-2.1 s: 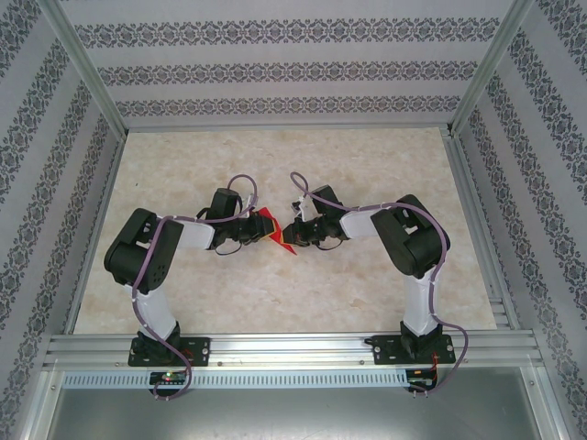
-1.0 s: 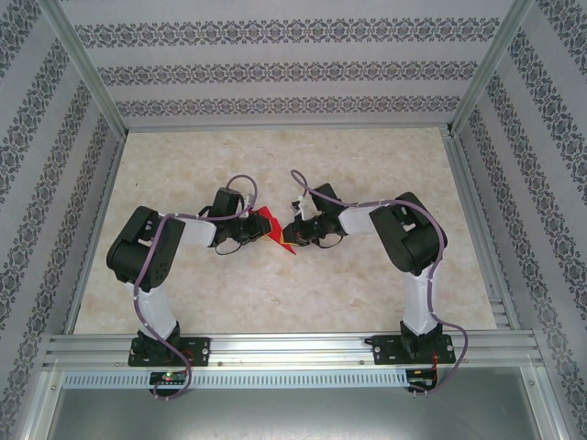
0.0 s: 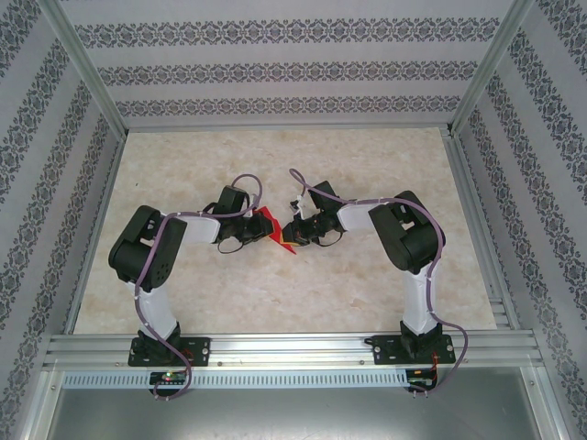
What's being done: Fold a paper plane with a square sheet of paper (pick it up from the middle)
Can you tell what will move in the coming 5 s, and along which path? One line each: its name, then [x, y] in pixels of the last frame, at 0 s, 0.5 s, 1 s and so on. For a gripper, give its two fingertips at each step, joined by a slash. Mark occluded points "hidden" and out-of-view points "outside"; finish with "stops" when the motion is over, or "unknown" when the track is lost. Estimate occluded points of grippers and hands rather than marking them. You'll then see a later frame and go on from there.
robot's right gripper: [280, 243]/[281, 243] [282, 243]/[284, 244] [284, 246]/[286, 247] [289, 250]/[290, 251] [279, 236]/[282, 236] [277, 247]/[278, 247] [282, 249]/[282, 249] [294, 259]/[295, 259] [284, 240]/[285, 240] [284, 248]/[285, 248] [285, 248]/[285, 248]

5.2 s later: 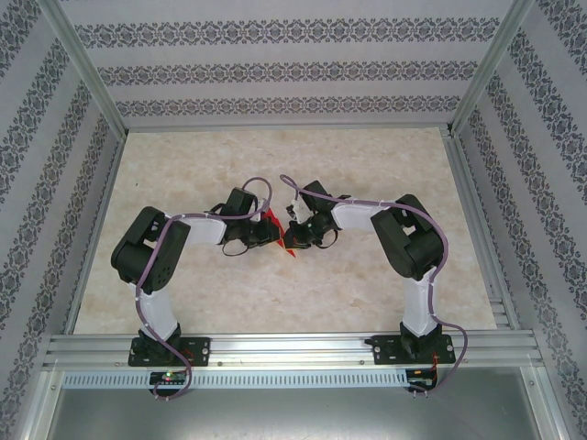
robot's left gripper: [278, 239]/[280, 238] [267, 228]/[269, 228] [260, 221]/[262, 221] [250, 214]/[251, 213] [256, 206]/[257, 205] [267, 226]/[269, 225] stops
robot's right gripper: [285, 248]/[285, 248] [286, 249]/[286, 249] [286, 249]/[286, 249] [286, 249]/[286, 249] [285, 249]/[286, 249] [286, 249]/[286, 249] [286, 248]/[287, 248] [270, 234]/[271, 234] [270, 236]/[270, 236] [281, 247]/[281, 247] [297, 259]/[298, 260]

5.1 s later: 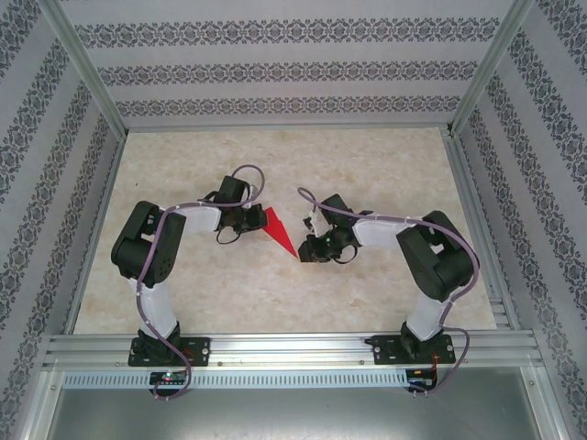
red folded paper: [274, 228] [274, 228] [273, 228] [273, 228] [273, 229] [274, 228] [275, 229] [296, 195] [303, 218] [296, 224] [297, 224]
robot's left gripper: [264, 223]/[265, 223] [253, 214]/[269, 209] [266, 217]/[288, 217] [262, 221]/[279, 222] [262, 224]/[273, 224] [262, 225]/[274, 223] [268, 227]/[269, 227] [287, 194]/[287, 194] [292, 215]/[292, 215] [284, 226]/[284, 225] [285, 225]/[286, 225]
robot's right gripper: [299, 260]/[302, 260] [321, 215]/[340, 219] [335, 217]/[358, 225] [336, 215]/[358, 224] [336, 216]/[358, 224] [336, 218]/[357, 226] [336, 219]/[357, 227] [338, 206]/[359, 215] [316, 213]/[327, 217] [295, 219]/[302, 221] [296, 222]/[302, 223]

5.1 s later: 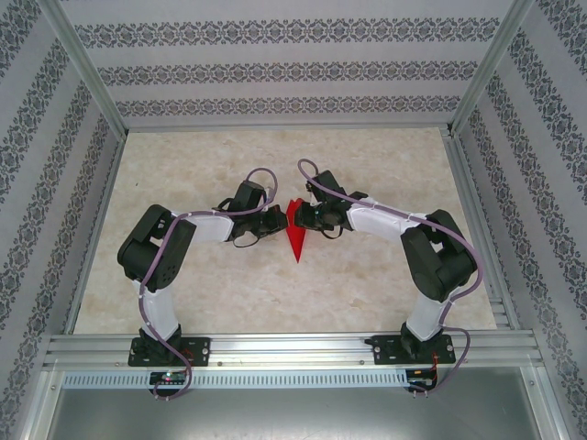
red folded paper: [297, 225] [300, 224] [300, 224] [299, 224] [299, 224] [298, 224] [298, 224] [305, 223] [313, 223] [313, 225] [313, 228]
robot's left gripper: [287, 224]/[287, 224] [289, 222]/[289, 222] [289, 222]/[289, 222] [288, 223]/[288, 223] [287, 221]/[287, 221] [287, 222]/[288, 222] [287, 222]/[288, 222] [275, 224]/[283, 218] [244, 221]/[263, 213] [235, 225]/[260, 216] [230, 225]/[259, 216]
robot's right gripper: [297, 222]/[302, 223] [296, 222]/[307, 225] [293, 231]/[306, 234] [292, 233]/[304, 236] [291, 240]/[304, 243] [289, 239]/[301, 241] [295, 238]/[301, 239] [302, 235]/[303, 235] [316, 233]/[319, 234] stops

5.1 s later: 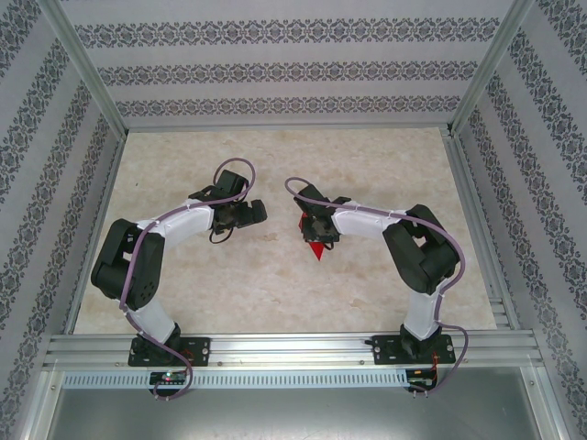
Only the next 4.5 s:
red folded paper: [313, 228] [312, 226] [314, 226] [312, 225] [296, 204] [291, 201] [293, 200] stops
robot's left gripper: [230, 225]/[259, 216] [230, 225]/[259, 216] [232, 226]/[260, 216] [232, 226]/[260, 216] [230, 227]/[259, 218] [228, 228]/[257, 219] [224, 220]/[253, 210] [186, 188]/[218, 177] [147, 209]/[181, 199] [164, 198]/[196, 196]
robot's right gripper: [311, 236]/[318, 236] [315, 232]/[317, 232] [316, 232]/[318, 232] [315, 232]/[317, 232] [296, 208]/[298, 208] [294, 210]/[298, 210] [289, 202]/[304, 203] [329, 163]/[363, 169] [413, 201]/[446, 214] [402, 193]/[434, 201]

